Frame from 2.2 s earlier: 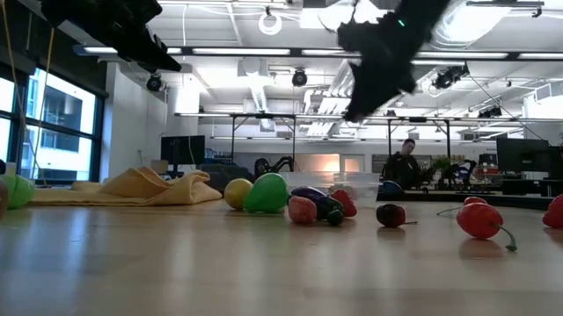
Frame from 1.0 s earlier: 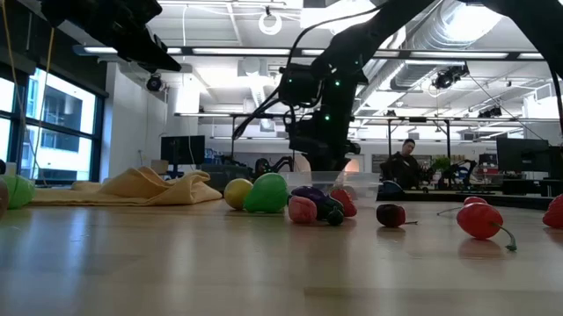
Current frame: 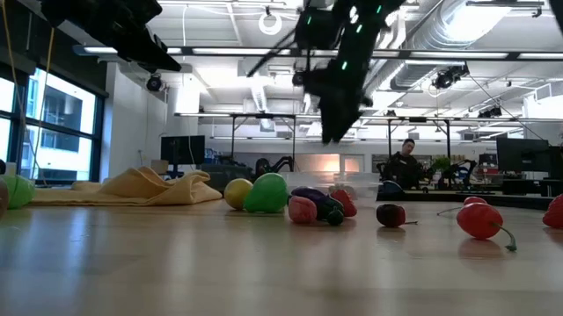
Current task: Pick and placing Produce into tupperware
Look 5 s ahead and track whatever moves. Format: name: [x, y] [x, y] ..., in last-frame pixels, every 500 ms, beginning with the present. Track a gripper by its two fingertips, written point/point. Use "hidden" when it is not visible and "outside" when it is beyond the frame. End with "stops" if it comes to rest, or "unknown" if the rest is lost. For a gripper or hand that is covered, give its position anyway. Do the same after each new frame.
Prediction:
red cherry with stem: [475, 206] [475, 206] [475, 206] [475, 206] [475, 206] [475, 206] [469, 193] [371, 86] [328, 127] [333, 182] [334, 186]
robot's right gripper: [326, 143]/[335, 142] [417, 131]/[428, 135] [468, 186]/[478, 191] [479, 202]/[486, 204] [474, 219]/[480, 217] [473, 218]/[478, 216] [465, 202]/[468, 201] [356, 79]/[362, 81] [322, 146]/[328, 147] [328, 187]/[333, 186] [327, 187]/[334, 186]

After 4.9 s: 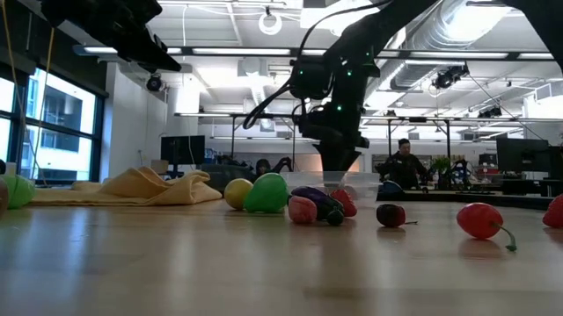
red strawberry: [560, 212] [560, 212] [560, 212] [560, 212] [560, 212] [560, 212] [560, 212] [560, 212] [560, 212] [560, 212] [472, 127]
robot's right gripper: [327, 187]/[334, 186] [338, 163]/[345, 163] [416, 112]/[430, 112] [549, 128]/[561, 127] [559, 169]/outside [561, 191]/outside outside outside outside outside [460, 123]/[465, 124]

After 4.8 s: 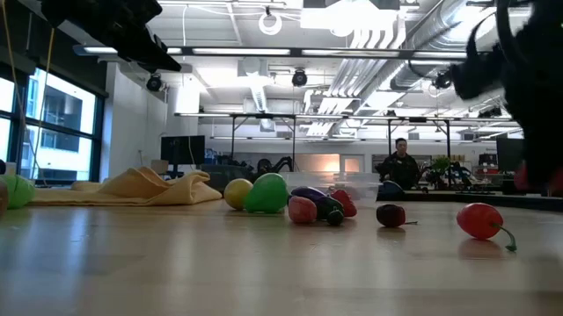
red strawberry: [539, 178] [371, 51] [329, 137] [330, 164] [331, 186] [331, 188] stops
robot's right gripper: [535, 186]/[538, 185] [358, 58]/[366, 60] [318, 145]/[326, 146] [313, 187]/[320, 188] [318, 190]/[327, 190] [320, 176]/[329, 176] [330, 105]/[341, 109] [340, 159]/[356, 163] [337, 170]/[358, 173] [333, 189]/[356, 188] [333, 204]/[355, 200]

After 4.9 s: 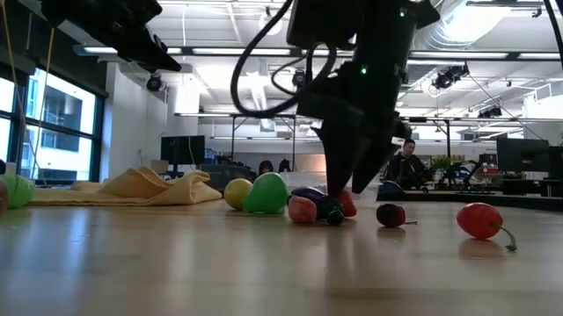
red strawberry: [343, 204] [343, 204] [343, 204] [342, 204] [335, 176] [324, 113] [323, 148] [325, 171] [326, 182] [318, 189] [310, 194]
robot's right gripper: [334, 197]/[356, 194] [329, 213]/[352, 209] [331, 216]/[349, 213] [336, 215]/[347, 213] [332, 193]/[344, 192] [317, 106]/[328, 109] [317, 158]/[325, 160] [321, 188]/[329, 189] [321, 189]/[329, 189] [319, 190]/[331, 191] [311, 148]/[324, 152]

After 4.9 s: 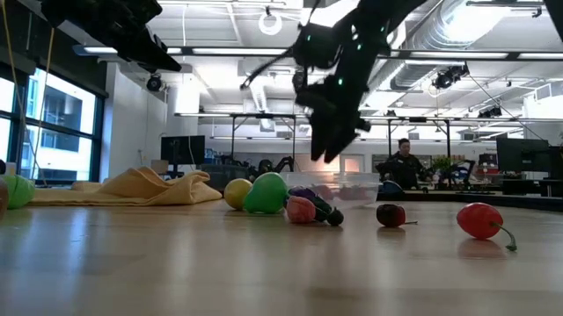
purple eggplant: [308, 203] [308, 203] [308, 203] [308, 203] [308, 203] [308, 203] [314, 203] [324, 203] [329, 203] [332, 203] [335, 203]
robot's right gripper: [313, 161]/[325, 163] [305, 129]/[323, 140] [292, 150]/[317, 162] [289, 175]/[320, 185] [284, 187]/[316, 195] [283, 202]/[315, 208] [291, 204]/[321, 207] [300, 207]/[329, 206] [313, 210]/[334, 202] [319, 210]/[335, 199] [322, 211]/[335, 198]

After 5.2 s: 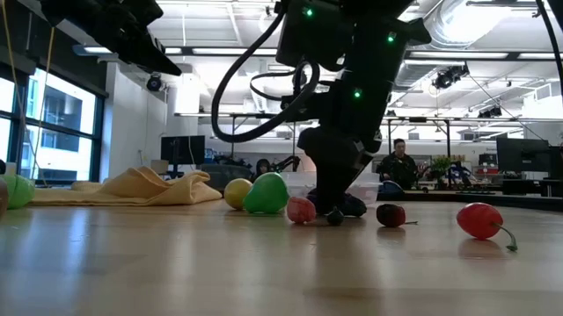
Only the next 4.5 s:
purple eggplant: [336, 203] [330, 185] [324, 167] [318, 149] [331, 148] [337, 162] [335, 181] [334, 187] stops
robot's right gripper: [321, 211]/[333, 200] [322, 209]/[331, 202] [320, 208]/[328, 203] [306, 151]/[315, 149] [312, 110]/[321, 108] [326, 166]/[335, 166] [325, 183]/[335, 183] [320, 181]/[333, 182] [305, 145]/[317, 151] [291, 146]/[289, 145]

